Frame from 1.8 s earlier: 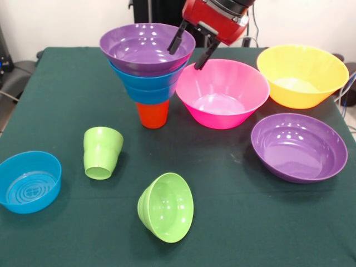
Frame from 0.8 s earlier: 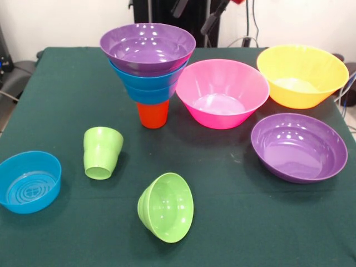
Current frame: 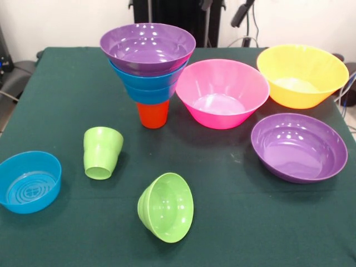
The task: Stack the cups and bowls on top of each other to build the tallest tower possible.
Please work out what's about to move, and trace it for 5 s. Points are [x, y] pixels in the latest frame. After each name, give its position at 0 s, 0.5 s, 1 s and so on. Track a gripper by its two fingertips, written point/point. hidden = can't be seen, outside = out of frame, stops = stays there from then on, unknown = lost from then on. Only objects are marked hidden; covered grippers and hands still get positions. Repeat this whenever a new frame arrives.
gripper: [234, 24]/[211, 11] [248, 36]/[224, 24] [255, 62]/[230, 51] [259, 81]/[236, 72] [251, 100]/[230, 91] [249, 108]/[228, 100] [252, 109]/[230, 101] [254, 110]/[233, 101] [256, 115]/[236, 107] [254, 116]/[235, 108] [249, 112]/[241, 108]

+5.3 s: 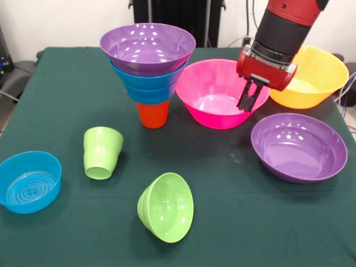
shallow purple bowl: [299, 148] [299, 148] [299, 148] [299, 148] [299, 148] [296, 146] [291, 145] [294, 150] stops
gripper: [246, 110]/[246, 110] [249, 110]/[249, 110] [257, 113]/[241, 106] [259, 114]/[240, 106] [261, 116]/[243, 107] [258, 118]/[240, 110] [260, 118]/[242, 110] [252, 113]/[251, 113] [252, 112]/[251, 112] [253, 109]/[252, 109] [258, 106]/[258, 106]

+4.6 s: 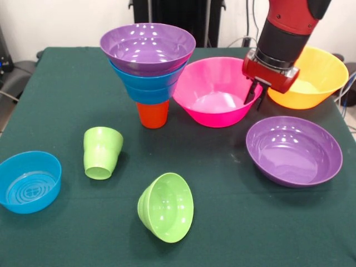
pink bowl: [217, 91] [220, 92] [227, 91] [247, 90] [271, 71] [287, 39] [285, 14] [269, 5] [234, 5] [211, 4] [203, 2]
shallow purple bowl: [294, 151] [294, 151] [294, 151] [298, 154] stops
yellow bowl: [302, 76] [302, 76] [302, 76] [311, 74] [318, 71] stops
gripper: [253, 109]/[252, 108] [259, 106]/[259, 105] [264, 103]/[263, 102] [289, 94]/[289, 94] [315, 75]/[315, 75] [333, 37]/[333, 37] [337, 3]/[337, 3] outside outside outside outside

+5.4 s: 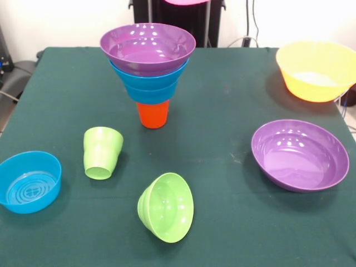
pink bowl: [186, 1] hidden [154, 2] [144, 4] [142, 4] [142, 7] [139, 11] [134, 16] [124, 18] [136, 16] [134, 19]
gripper: outside outside outside outside outside [162, 6]/[162, 6] [161, 17]/[161, 17] [158, 26]/[158, 26] [158, 31]/[158, 31] [162, 33]/[162, 33] [164, 34]/[164, 34]

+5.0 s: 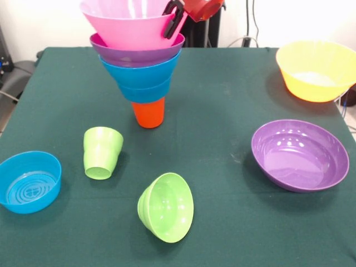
pink bowl: [134, 19] [137, 19] [138, 19] [139, 21] [137, 25] [134, 26] [133, 26] [133, 26] [140, 27] stops
gripper: [164, 34]/[164, 34] [165, 34]/[165, 34] [165, 34]/[165, 34] [168, 38]/[168, 38] [169, 45]/[169, 45] [168, 46]/[168, 46] [168, 46]/[168, 46] [168, 46]/[168, 46] [176, 54]/[161, 38] stops

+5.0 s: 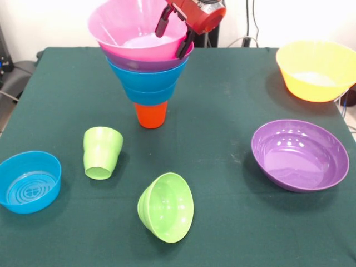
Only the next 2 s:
gripper: [176, 54]/[162, 38] [179, 51]/[163, 35] [195, 31]/[176, 16] [201, 5]/outside outside

